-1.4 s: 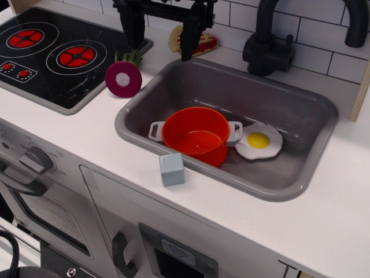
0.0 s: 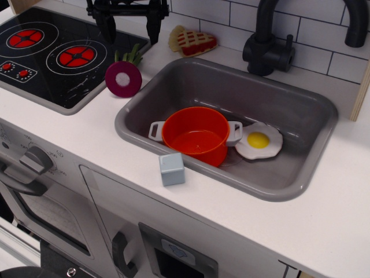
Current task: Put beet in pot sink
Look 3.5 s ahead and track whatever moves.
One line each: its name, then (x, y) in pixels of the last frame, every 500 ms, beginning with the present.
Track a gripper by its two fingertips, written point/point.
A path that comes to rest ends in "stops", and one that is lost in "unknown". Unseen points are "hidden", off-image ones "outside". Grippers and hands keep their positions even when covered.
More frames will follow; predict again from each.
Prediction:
purple toy beet with green leaves: (124, 75) (124, 75) (123, 75) (126, 74) (156, 85) (192, 99) (199, 111) (198, 122)
black robot gripper: (110, 43)/(154, 44) (106, 66)/(147, 66) (109, 73)/(140, 72) (121, 71)/(138, 71) (151, 79)/(165, 79) (186, 90)/(199, 89) (187, 100)/(210, 98) (181, 109)/(216, 106)

